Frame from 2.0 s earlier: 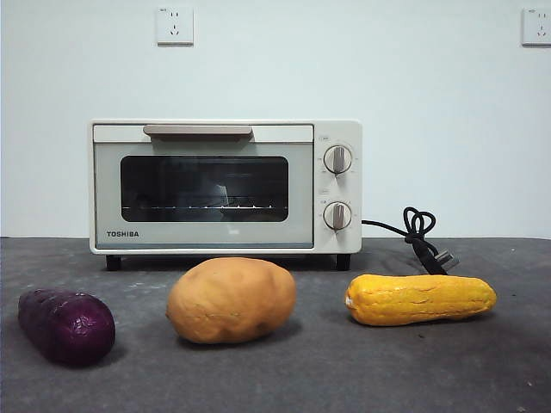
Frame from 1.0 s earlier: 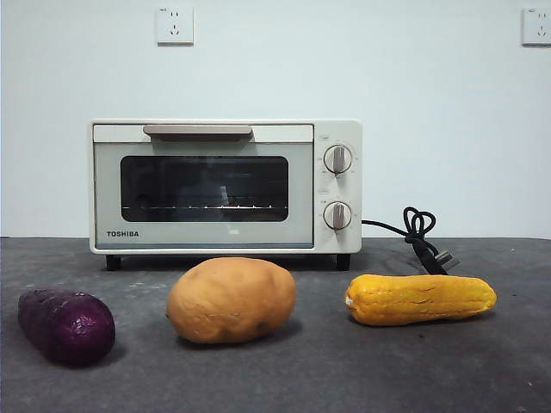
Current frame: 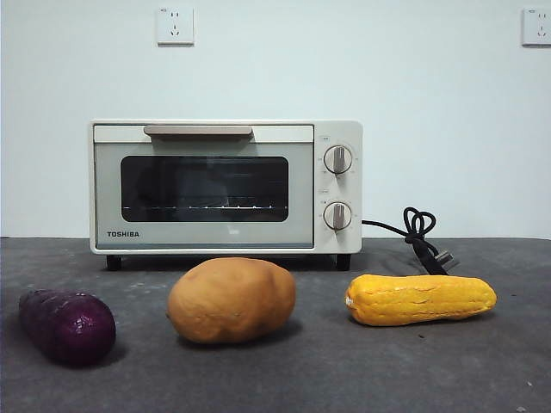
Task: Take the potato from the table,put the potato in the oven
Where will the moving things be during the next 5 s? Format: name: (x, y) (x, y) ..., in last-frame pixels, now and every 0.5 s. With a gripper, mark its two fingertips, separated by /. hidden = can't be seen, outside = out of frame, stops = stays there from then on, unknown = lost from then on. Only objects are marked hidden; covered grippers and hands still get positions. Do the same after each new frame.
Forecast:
oven door with glass window: (203, 186) (203, 186) (203, 186) (203, 186) (203, 186) (201, 186) (187, 224) (182, 257) stops
left gripper: outside outside (71, 26)/(75, 21) (158, 80)/(161, 75) (173, 123)/(177, 120) (180, 130)/(184, 126) (166, 207)/(173, 204) (166, 194)/(171, 190) outside outside outside
right gripper: outside outside outside outside outside outside outside outside (323, 28)/(343, 86) (225, 143)/(269, 174) (191, 265)/(227, 264)

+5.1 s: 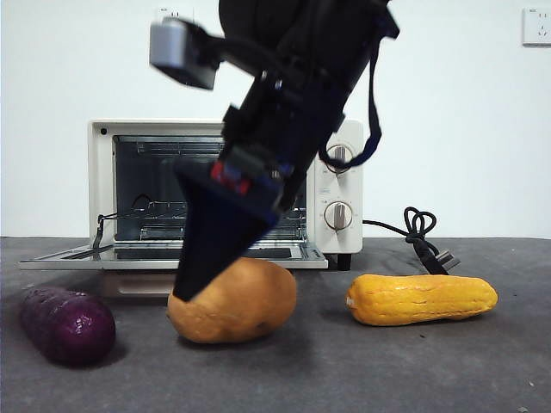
orange-brown potato: (232, 300) (228, 287) (210, 144) (249, 179) (253, 188) (249, 190) stops
left gripper: outside outside outside outside outside outside outside (68, 21)/(71, 16) (56, 130)/(60, 125) (40, 226)/(44, 222) (28, 259)/(32, 254)
right gripper: (181, 299)/(215, 290) (196, 319)/(215, 298) (179, 155)/(219, 159) (222, 184)/(271, 185) (228, 191)/(277, 192) (224, 189)/(285, 195) (249, 149)/(319, 158) (333, 57)/(401, 65) outside outside outside

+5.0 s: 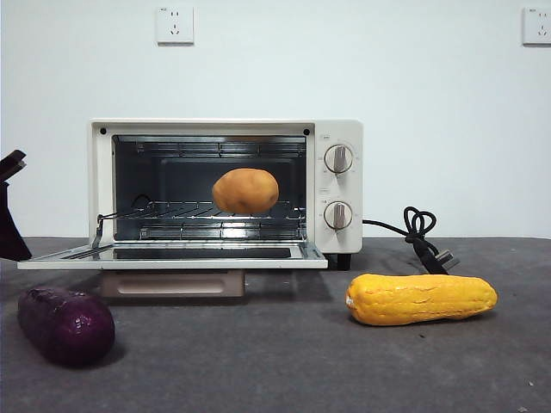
orange-brown potato: (246, 191) (246, 191) (249, 178) (249, 183) (249, 188) stops
oven door with glass window: (182, 257) (182, 256) (191, 212) (201, 185) stops
left gripper: (28, 260)/(31, 256) (54, 276)/(59, 272) (72, 231)/(75, 227) (90, 148)/(93, 144) (90, 97)/(92, 94) outside outside outside outside outside outside

